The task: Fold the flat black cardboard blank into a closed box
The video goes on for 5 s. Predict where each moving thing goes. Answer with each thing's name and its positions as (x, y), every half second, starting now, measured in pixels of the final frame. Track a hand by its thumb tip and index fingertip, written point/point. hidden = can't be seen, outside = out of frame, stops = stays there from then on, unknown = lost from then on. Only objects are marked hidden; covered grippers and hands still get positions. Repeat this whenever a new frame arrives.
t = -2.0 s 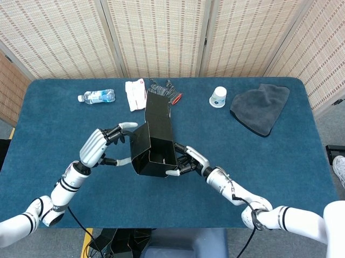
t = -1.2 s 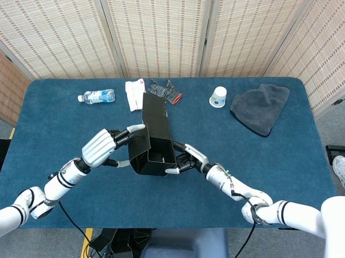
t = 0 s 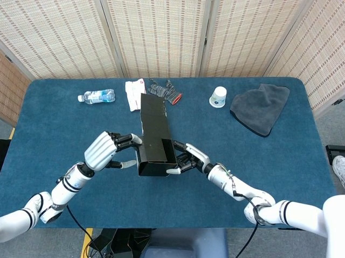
black cardboard box: (155, 138) (157, 136) (155, 138) (154, 138) (151, 138) (148, 138) (147, 140) (146, 141) (150, 136) (150, 137) (143, 146)
left robot hand: (136, 162)/(141, 145) (139, 163)/(145, 146) (142, 165)/(147, 149) (141, 168)/(151, 152) (141, 169)/(151, 156) (140, 172)/(149, 160) (141, 174)/(149, 166) (142, 175)/(149, 168) (139, 173)/(148, 163) (123, 159)/(135, 149) (103, 153)/(113, 141)
right robot hand: (167, 171)/(172, 141) (167, 170)/(173, 141) (167, 172)/(171, 142) (166, 172)/(169, 141) (164, 172)/(167, 141) (163, 172)/(165, 141) (164, 172)/(164, 141) (165, 172)/(164, 141) (165, 168)/(166, 138) (163, 168)/(165, 140) (156, 176)/(157, 148)

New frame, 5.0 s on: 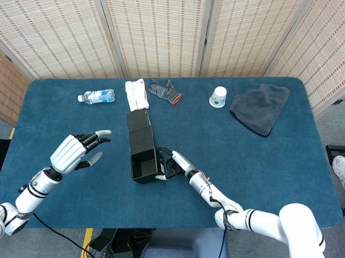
black cardboard box: (143, 146) (150, 147) (153, 149) (153, 148) (153, 148) (153, 148) (153, 148) (153, 148) (154, 148) (150, 146) (150, 146)
left robot hand: (102, 153)/(111, 140) (99, 154)/(107, 141) (97, 158)/(101, 137) (100, 174)/(100, 138) (116, 187)/(120, 151) (130, 185)/(133, 151) (138, 184)/(138, 151) (144, 183)/(140, 152) (146, 183)/(141, 153) (140, 184)/(136, 153) (140, 186)/(136, 153)
right robot hand: (156, 177)/(156, 149) (160, 184)/(163, 151) (180, 182)/(181, 147) (198, 175)/(202, 135) (205, 169)/(210, 126) (209, 169)/(215, 126) (213, 168)/(220, 126) (217, 167)/(224, 125) (217, 165)/(225, 124) (201, 157)/(208, 125) (174, 150)/(179, 124)

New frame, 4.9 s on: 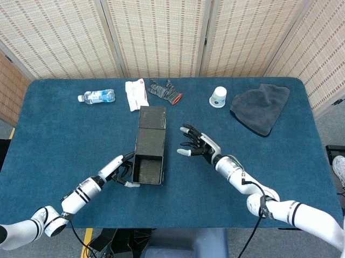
black cardboard box: (150, 146) (150, 147) (148, 152) (147, 161) (144, 167) (144, 169) (144, 171) (142, 172) (140, 176) stops
left robot hand: (140, 185)/(136, 153) (141, 186)/(137, 154) (140, 185)/(136, 154) (138, 183)/(135, 153) (137, 183)/(134, 153) (137, 185)/(137, 154) (137, 186)/(137, 155) (135, 186)/(135, 155) (130, 185)/(137, 155) stops
right robot hand: (177, 150)/(183, 125) (160, 148)/(164, 119) (161, 161)/(161, 125) (164, 175)/(156, 136) (165, 186)/(152, 147) (162, 190)/(147, 152) (163, 191)/(145, 154) (165, 191)/(145, 157) (163, 196)/(143, 165) (160, 194)/(138, 164) (154, 186)/(137, 161)

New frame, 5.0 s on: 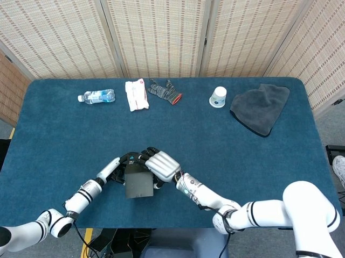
black cardboard box: (139, 176) (139, 178) (139, 179) (138, 179) (138, 177) (138, 174) (137, 173) (137, 171) (136, 168) (135, 166) (134, 165)
left robot hand: (130, 185)/(137, 153) (129, 187)/(137, 154) (129, 188)/(136, 156) (128, 188)/(135, 156) (128, 187)/(134, 155) (127, 185)/(131, 153) (117, 182)/(120, 149) (108, 176)/(109, 143) (104, 174)/(104, 141) (100, 173)/(100, 141) (98, 173)/(98, 140)
right robot hand: (154, 186)/(137, 161) (152, 192)/(136, 165) (150, 193)/(135, 166) (145, 190)/(133, 165) (145, 187)/(133, 165) (147, 184)/(135, 165) (149, 182)/(136, 165) (149, 179)/(137, 165) (148, 176)/(136, 163) stops

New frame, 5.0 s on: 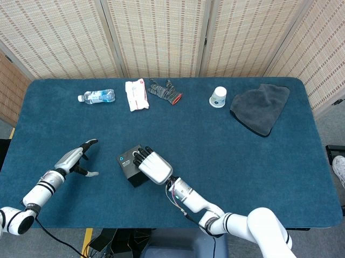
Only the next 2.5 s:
left robot hand: (99, 173)/(98, 140) (96, 171)/(94, 139) (94, 171)/(92, 138) (92, 171)/(90, 137) (84, 172)/(80, 136) (75, 171)/(70, 135)
right robot hand: (146, 174)/(133, 162) (146, 173)/(133, 161) (143, 174)/(131, 162) (153, 169)/(140, 152) (194, 161)/(187, 140) (236, 159)/(233, 137)

